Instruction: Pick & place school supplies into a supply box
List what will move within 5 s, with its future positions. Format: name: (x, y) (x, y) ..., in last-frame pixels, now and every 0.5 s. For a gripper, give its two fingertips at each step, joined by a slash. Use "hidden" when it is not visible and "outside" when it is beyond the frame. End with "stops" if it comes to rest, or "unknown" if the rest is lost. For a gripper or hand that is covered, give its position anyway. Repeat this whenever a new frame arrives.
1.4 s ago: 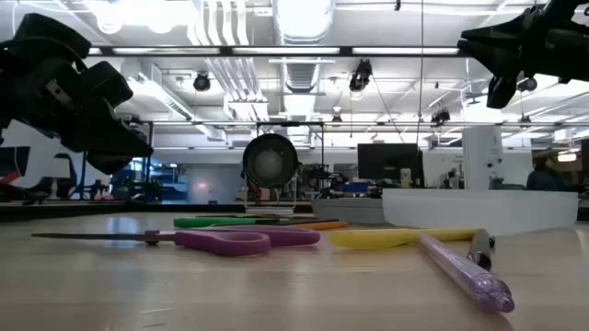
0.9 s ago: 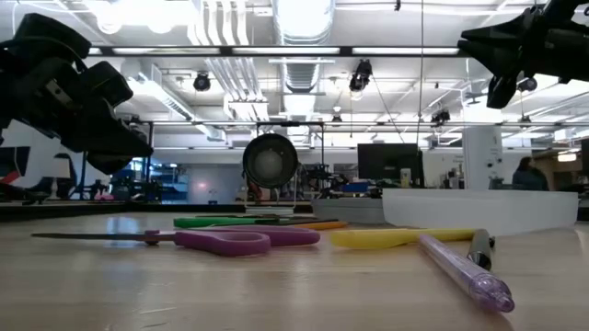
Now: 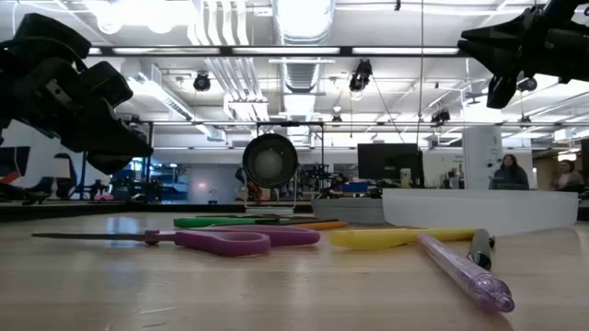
robot's left gripper: (149, 155)/(149, 154) (149, 155)/(149, 154) (149, 155)/(149, 154) (149, 155)/(149, 154) (149, 155)/(149, 154) (149, 155)/(149, 154) (173, 45)/(172, 43) (180, 21)/(179, 20) (215, 12)/(215, 10) (204, 124)/(208, 118) (222, 188)/(231, 189)
robot's right gripper: (459, 39)/(457, 44) (459, 39)/(457, 44) (459, 39)/(457, 44) (459, 39)/(457, 44) (459, 39)/(457, 44) (458, 41)/(456, 45) (461, 31)/(459, 36) (470, 13)/(467, 19) (450, 48)/(449, 53) (442, 99)/(451, 113) (459, 107)/(474, 117)

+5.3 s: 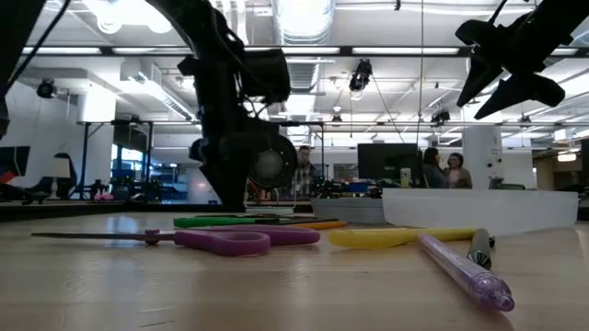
robot's left gripper: (228, 212)/(236, 214) (215, 218)/(220, 221) (218, 225)/(219, 225) (221, 201)/(227, 204) (197, 133)/(178, 125) (263, 155)/(246, 155) (242, 170)/(229, 171) (253, 212)/(240, 221) (245, 233)/(228, 244) (249, 250)/(237, 260) (259, 256)/(258, 257)
robot's right gripper: (459, 108)/(474, 118) (459, 110)/(474, 120) (460, 110)/(473, 119) (461, 111)/(473, 120) (466, 110)/(477, 121) (484, 120)/(491, 129) (483, 120)/(488, 130) (476, 129)/(482, 138) stops

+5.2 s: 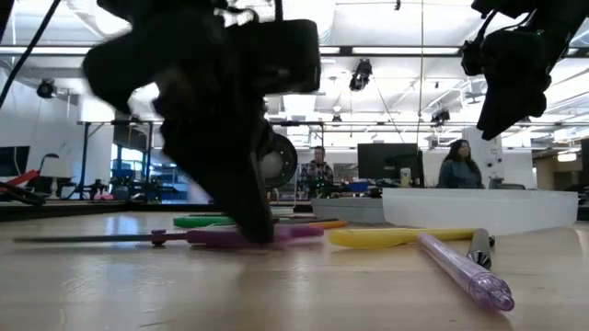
purple scissors: (186, 237) (207, 96) hidden hidden (288, 3) hidden hidden hidden hidden hidden hidden
robot's left gripper: (271, 231)/(271, 231) (310, 26)/(310, 26) outside outside outside outside outside outside outside outside (280, 21)/(277, 0)
robot's right gripper: (480, 131)/(484, 139) (476, 128)/(479, 136) (463, 79)/(460, 96) (381, 6)/(378, 36) outside/(319, 28) outside outside outside outside (301, 6)/(301, 6) (424, 99)/(424, 99)

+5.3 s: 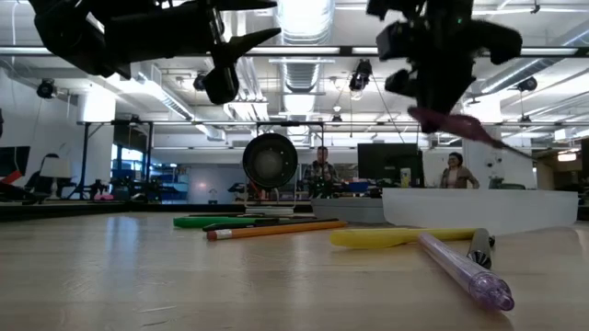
purple scissors: (467, 131) (445, 169) (455, 192) hidden hidden hidden hidden hidden hidden hidden hidden
thin dark pen: (225, 215) (225, 215) (225, 215) (225, 215) (225, 215) (225, 215) (225, 215) (225, 215) (227, 213) (236, 205) (308, 135)
robot's left gripper: (281, 27)/(278, 6) (281, 30)/(279, 9) (281, 30)/(279, 9) (281, 58)/(282, 39) (236, 131)/(245, 125) (219, 175)/(234, 174) (215, 209)/(224, 216) (212, 227)/(217, 230) (217, 229)/(218, 229) (230, 208)/(231, 208) (307, 140)/(308, 139)
robot's right gripper: (430, 135)/(430, 135) (415, 174)/(415, 174) (436, 197)/(434, 196) (417, 152)/(403, 151) (436, 118)/(425, 120) (442, 115)/(432, 117) (440, 98)/(434, 103) (436, 99)/(432, 103) (434, 99)/(432, 103) (437, 97)/(435, 102) (458, 80)/(460, 84)

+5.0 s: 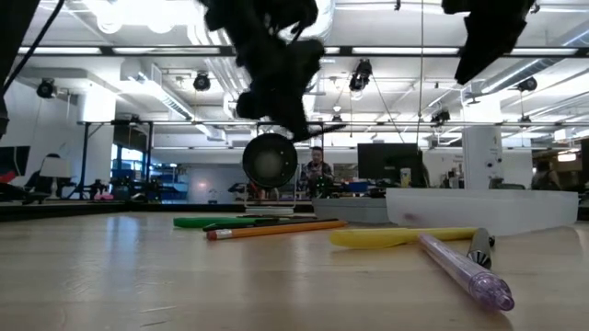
thick dark pen: (273, 217) (273, 217) (273, 217) (273, 217) (273, 217) (273, 217) (272, 217) (271, 217) (269, 215) (260, 204) (326, 137)
translucent white box: (482, 211) (482, 211) (475, 211) (455, 210) (441, 210) stops
gray box lid: (361, 211) (361, 211) (356, 211) (345, 210) (339, 210) stops
yellow highlighter: (403, 237) (403, 237) (390, 238) (371, 239) stops
robot's left gripper: (307, 140)/(308, 139) (420, 138)/(421, 137) (421, 203)/(428, 199) (378, 189)/(400, 183) (299, 150)/(309, 150) (265, 167)/(264, 170) (275, 200)/(268, 206) (295, 216)/(288, 222) (277, 230)/(273, 232) (267, 220)/(267, 221) (322, 126)/(323, 125)
robot's right gripper: (458, 80)/(460, 84) (465, 59)/(470, 65) (466, 57)/(471, 63) (466, 58)/(470, 63) (467, 59)/(471, 65) (468, 88)/(468, 93) (462, 94)/(464, 98) (456, 95)/(459, 100) (454, 94)/(456, 99) (448, 92)/(451, 97) (440, 90)/(444, 95)

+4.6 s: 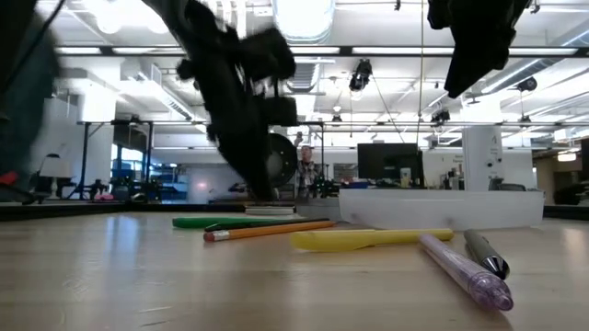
thick dark pen: (259, 202) (343, 121) hidden hidden hidden hidden hidden hidden hidden hidden hidden
translucent white box: (441, 210) (441, 210) (440, 210) (438, 210) (424, 210) stops
robot's left gripper: (270, 201)/(270, 201) (348, 113)/(349, 111) (443, 158)/(444, 157) (419, 201)/(420, 200) (411, 197)/(419, 194) (385, 173)/(396, 169) (362, 185)/(371, 184) (296, 154)/(302, 155) (227, 176)/(231, 174) (226, 186)/(227, 185) (234, 179)/(235, 178)
robot's right gripper: (447, 91)/(450, 97) (440, 90)/(444, 95) (439, 59)/(444, 66) (442, 63)/(446, 70) (439, 72)/(442, 77) (440, 72)/(443, 77) (440, 73)/(443, 78) (442, 71)/(445, 78) (440, 88)/(442, 95) (469, 76)/(460, 92) outside/(525, 130)

